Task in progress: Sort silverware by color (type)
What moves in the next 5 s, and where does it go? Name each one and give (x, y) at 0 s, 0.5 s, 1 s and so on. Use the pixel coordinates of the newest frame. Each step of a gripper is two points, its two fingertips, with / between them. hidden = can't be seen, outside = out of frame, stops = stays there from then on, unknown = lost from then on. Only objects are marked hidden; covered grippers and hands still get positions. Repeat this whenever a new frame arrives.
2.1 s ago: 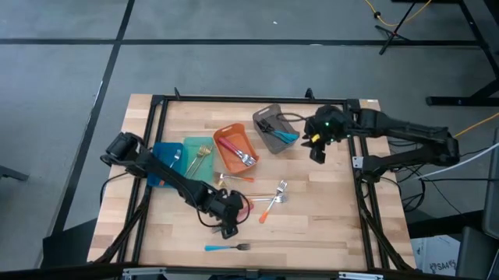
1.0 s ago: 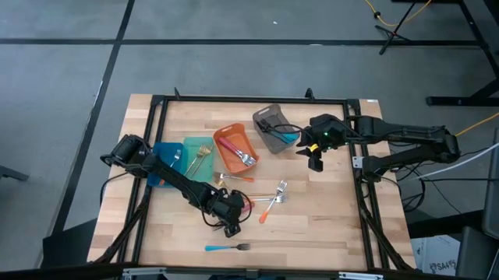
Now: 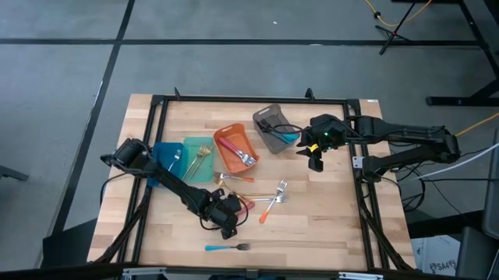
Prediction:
pink-handled fork: (233, 218) (233, 218) (236, 212) (239, 205) (243, 192) (252, 155) (257, 141) stops
robot's left gripper: (233, 212)/(235, 220) (232, 212)/(234, 218) (231, 213)/(232, 215) (234, 211)/(234, 212) (243, 184)/(244, 186) (250, 148)/(252, 149) (256, 139)/(258, 140) stops
robot's right gripper: (297, 153)/(297, 147) (297, 153)/(297, 147) (297, 153)/(297, 147) (297, 153)/(297, 147) (295, 153)/(296, 147) (278, 146)/(279, 140) (264, 140)/(265, 135) (265, 140)/(266, 135) (262, 139)/(264, 134) (253, 141)/(254, 135) (253, 139)/(254, 136)

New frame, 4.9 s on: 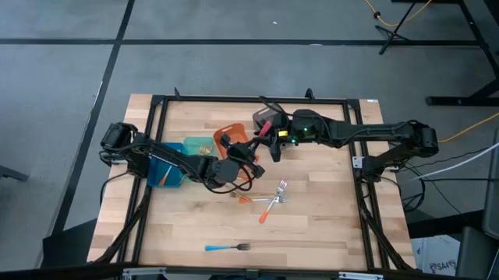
pink-handled fork: (257, 140) (257, 141) (257, 141) (260, 138) (252, 136) (242, 143) (242, 150) stops
robot's left gripper: (257, 139)/(259, 140) (257, 139)/(259, 140) (256, 138)/(260, 142) (252, 146)/(257, 151) (235, 146)/(239, 153) (229, 149)/(233, 155) (229, 150)/(232, 156) (229, 150)/(232, 156) (229, 150)/(232, 156) (229, 150)/(232, 156) (231, 160)/(234, 166)
robot's right gripper: (253, 140)/(254, 136) (253, 138)/(254, 137) (254, 138)/(254, 138) (255, 138)/(255, 138) (250, 130)/(250, 129) (236, 140)/(236, 140) (238, 147)/(238, 146) (237, 147)/(237, 145) (237, 148)/(237, 144) (237, 148)/(238, 144) (253, 138)/(254, 134)

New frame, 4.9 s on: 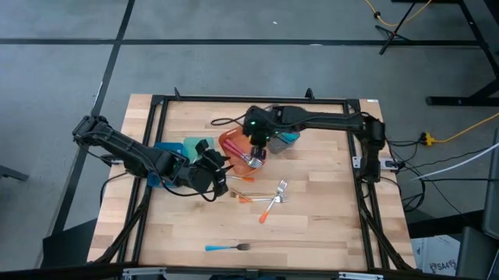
robot's left gripper: (231, 158)/(234, 164) (232, 162)/(235, 169) (232, 164)/(235, 170) (239, 198)/(240, 205) (238, 226)/(238, 233) (236, 236)/(236, 243) (235, 242)/(234, 249) (233, 242)/(232, 249) (231, 244)/(229, 251) (233, 242)/(231, 249) (232, 242)/(231, 245)
robot's right gripper: (250, 142)/(250, 138) (271, 124)/(272, 119) (289, 127)/(290, 122) (294, 135)/(295, 130) stops

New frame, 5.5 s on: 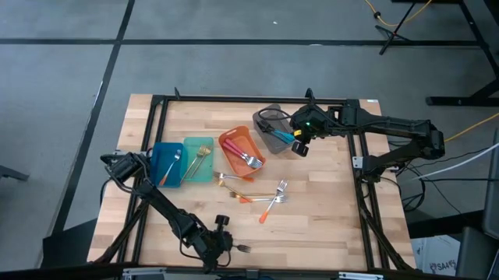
blue-handled black fork: (229, 245) (228, 244) (228, 244) (228, 236) (228, 227) (235, 210) (241, 183) (246, 152) (251, 141) (257, 139) (258, 139)
robot's left gripper: (231, 244)/(231, 244) (231, 244)/(231, 244) (233, 244)/(232, 244) (232, 235)/(232, 236) (233, 227)/(233, 227) (240, 214)/(240, 214) (247, 177)/(247, 177) (249, 146)/(249, 146) (252, 133)/(252, 133) (259, 131)/(259, 131) (264, 132)/(264, 132)
robot's right gripper: (291, 134)/(293, 130) (291, 134)/(293, 130) (291, 134)/(293, 130) (291, 134)/(293, 130) (291, 134)/(293, 130) (289, 130)/(291, 126) (287, 129)/(289, 125) (282, 129)/(285, 126) (282, 138)/(284, 134) (272, 145)/(274, 141) (267, 146)/(268, 142)

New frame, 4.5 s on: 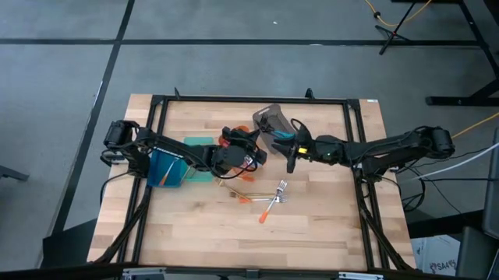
robot's right gripper: (272, 145)/(274, 141) (267, 146)/(268, 142) (266, 147)/(267, 144) (261, 152)/(262, 149) (255, 152)/(256, 149) (255, 154)/(256, 150) (256, 152)/(257, 149) (257, 163)/(258, 159) (259, 153)/(261, 150) stops

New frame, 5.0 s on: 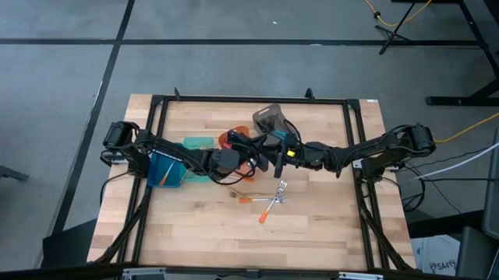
blue-handled black fork: (262, 140) (264, 142) (264, 143) (264, 143) (265, 144) (274, 141) (278, 133) stops
robot's left gripper: (265, 136)/(266, 136) (266, 141)/(267, 141) (266, 141)/(266, 141) (266, 141)/(266, 141) (267, 143)/(270, 146) (263, 153)/(265, 157) (260, 158)/(263, 162) stops
robot's right gripper: (258, 150)/(260, 147) (258, 153)/(259, 149) (258, 151)/(258, 151) (258, 151)/(258, 151) (258, 152)/(258, 152) (267, 150)/(267, 150) (275, 138)/(275, 138) (278, 129)/(278, 129) (277, 134)/(277, 134) (280, 136)/(280, 136) (281, 136)/(281, 136)

